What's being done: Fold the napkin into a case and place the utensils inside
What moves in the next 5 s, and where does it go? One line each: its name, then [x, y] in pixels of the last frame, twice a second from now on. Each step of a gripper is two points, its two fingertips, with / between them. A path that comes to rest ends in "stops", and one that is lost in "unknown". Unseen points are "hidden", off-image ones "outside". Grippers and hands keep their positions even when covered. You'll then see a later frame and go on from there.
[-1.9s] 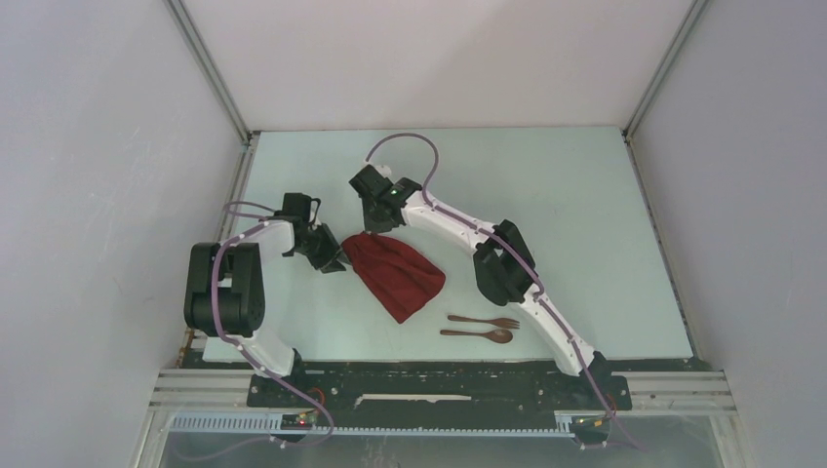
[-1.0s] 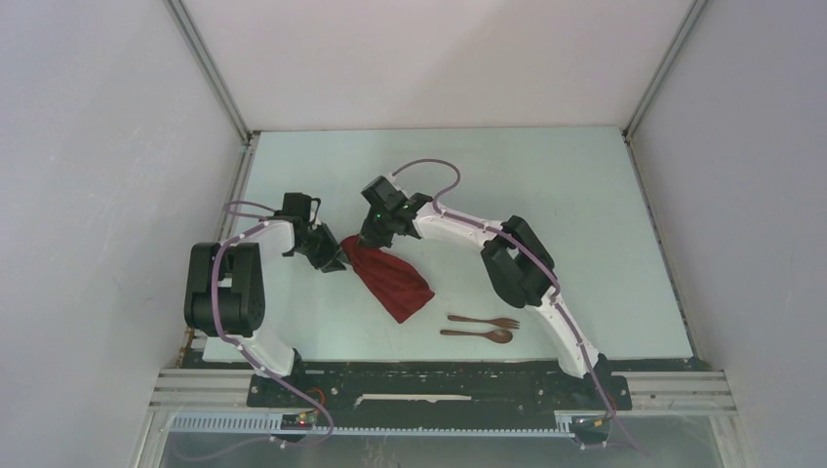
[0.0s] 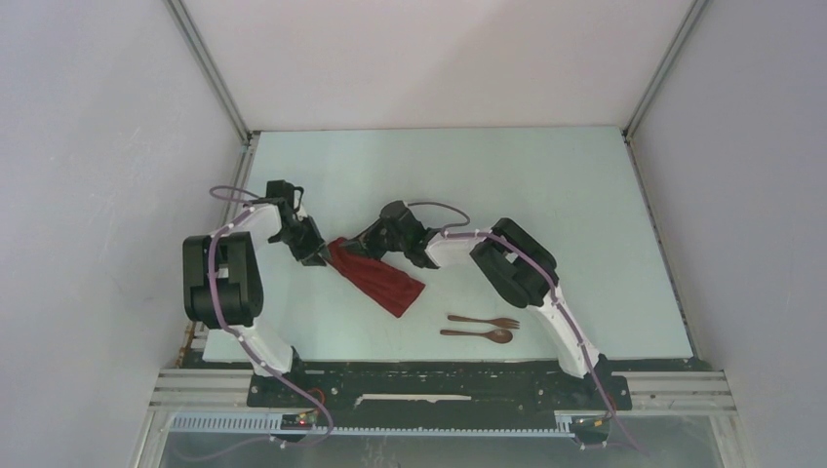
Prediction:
robot's left gripper: [327, 264]/[333, 259] [312, 266]/[320, 261] [313, 268]/[322, 262] [313, 269]/[320, 264] [304, 270]/[312, 263] [304, 269]/[313, 261] [327, 258]/[332, 255] [332, 259]/[337, 258] [331, 261]/[331, 261] stops
robot's right gripper: [341, 248]/[341, 248] [338, 260]/[341, 265] [333, 264]/[339, 264] [332, 269]/[341, 265] [325, 272]/[335, 263] [335, 265]/[335, 265] [345, 253]/[345, 253] [343, 253]/[343, 253] [342, 254]/[342, 254] [331, 258]/[331, 258] [328, 263]/[328, 263]

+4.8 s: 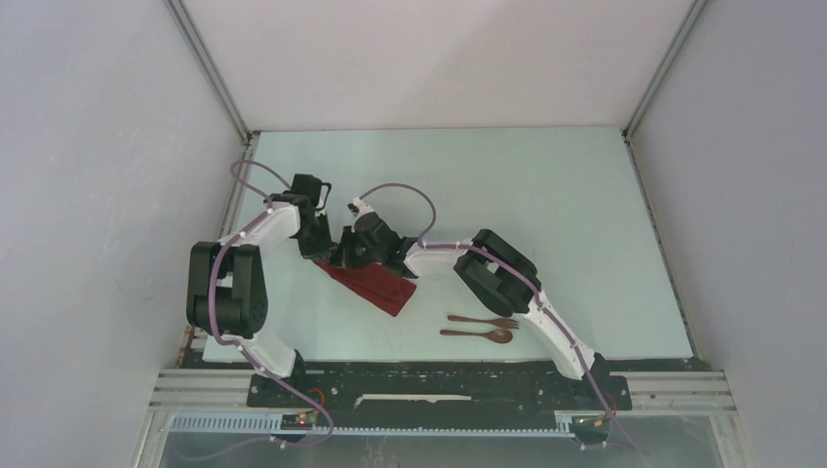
robot's left gripper: [328, 260]/[328, 260] [326, 259]/[326, 259] [320, 265]/[323, 264] [306, 260]/[315, 257] [315, 269]/[325, 267] [318, 263]/[321, 262] stops

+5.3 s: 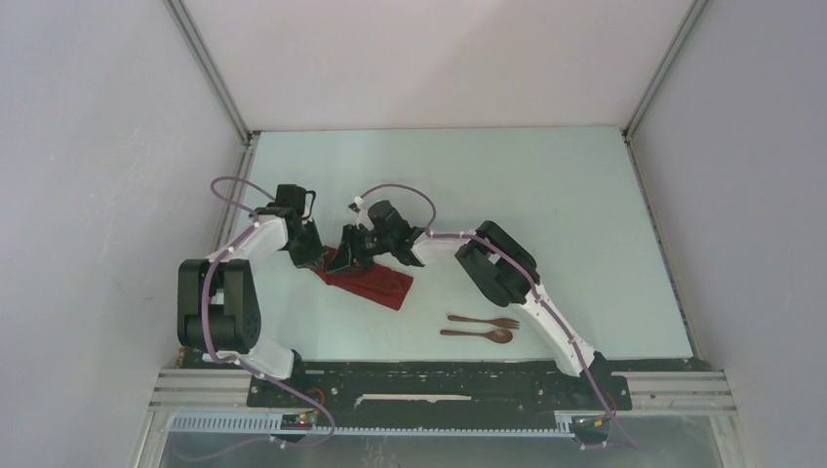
robot's left gripper: [322, 266]/[322, 266] [323, 266]/[323, 266] [322, 268]/[322, 268] [306, 259]/[318, 250] [308, 270]/[314, 266] [313, 268]/[313, 268] [320, 267]/[320, 267] [316, 263]/[316, 263] [311, 260]/[311, 260] [302, 256]/[315, 244] [303, 270]/[305, 268]

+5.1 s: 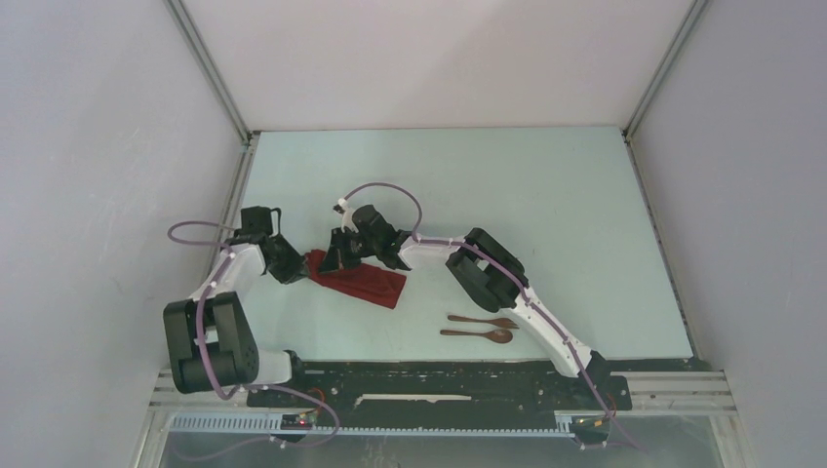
dark red napkin: [354, 279] [354, 279] [354, 279] [354, 279] [354, 279] [354, 279] [353, 280] [365, 279] [386, 276] [403, 262] [404, 261]
robot's left gripper: [308, 273]/[308, 273] [310, 273]/[313, 270] [312, 261]/[312, 261] [317, 262]/[317, 262] [316, 262]/[316, 262] [317, 262]/[317, 262] [316, 262]/[316, 262] [286, 232]/[298, 222] [328, 235]/[343, 229] [376, 244]/[385, 237] [383, 241]/[390, 234]
robot's right gripper: [320, 272]/[320, 272] [320, 272]/[320, 272] [320, 272]/[320, 272] [322, 273]/[323, 273] [350, 283]/[361, 261] [366, 301]/[370, 277] [370, 287]/[371, 284] [380, 287]/[380, 287] [400, 279]/[400, 279] [444, 242]/[458, 245] [426, 280]/[436, 283]

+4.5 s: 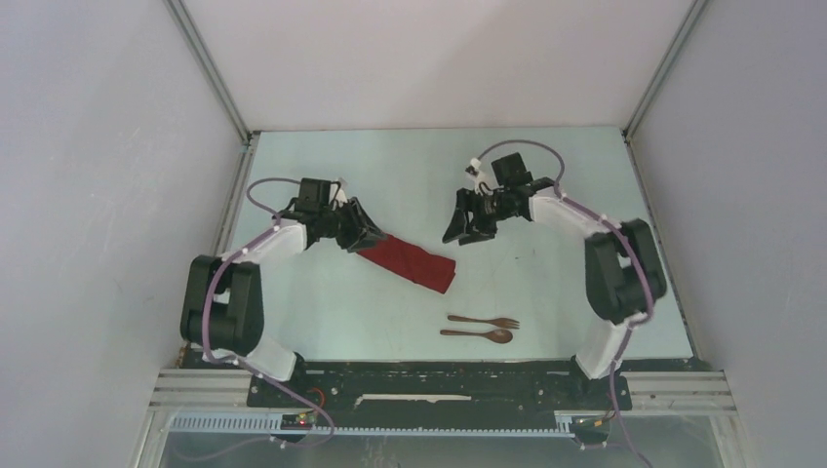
dark red napkin: [404, 261] [404, 261] [408, 256] [410, 253] [412, 253] [412, 253] [410, 265] [405, 288] [403, 284] [379, 279] [339, 285]
robot's left gripper: [378, 243]/[386, 236] [384, 240]/[391, 232] [371, 214]/[384, 202] [361, 237]/[377, 224] [361, 217]/[382, 209] [307, 219]/[334, 211] [302, 229]/[328, 222] [312, 229]/[338, 222] [322, 233]/[346, 228] [313, 240]/[338, 237] [310, 240]/[335, 237]
robot's right gripper: [443, 241]/[457, 243] [427, 279]/[437, 283] [416, 267]/[427, 269] [432, 271]/[444, 275] [424, 251]/[441, 253] [378, 232]/[385, 232] [370, 254]/[373, 253] [389, 308]/[407, 300] [419, 291]/[434, 298] [396, 283]/[401, 284] [350, 286]/[353, 287]

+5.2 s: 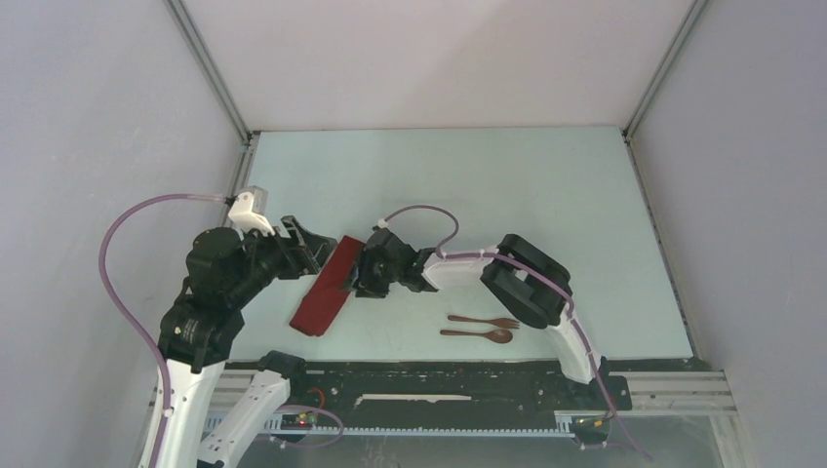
dark red napkin: [329, 286] [319, 283] [310, 283] [294, 283] stops
robot's left gripper: [310, 241]/[335, 238] [310, 239]/[335, 236] [309, 238]/[334, 236] [312, 235]/[337, 233] [313, 233]/[338, 230] [387, 249]/[411, 260] [472, 290]/[482, 309] [481, 317]/[487, 336] [482, 332]/[485, 343] stops
robot's right gripper: [342, 290]/[356, 295] [317, 307]/[325, 309] [314, 310]/[330, 312] [311, 281]/[321, 283] [315, 287]/[336, 287] [483, 254]/[510, 255] [573, 246]/[596, 264] [556, 256]/[577, 272] stops

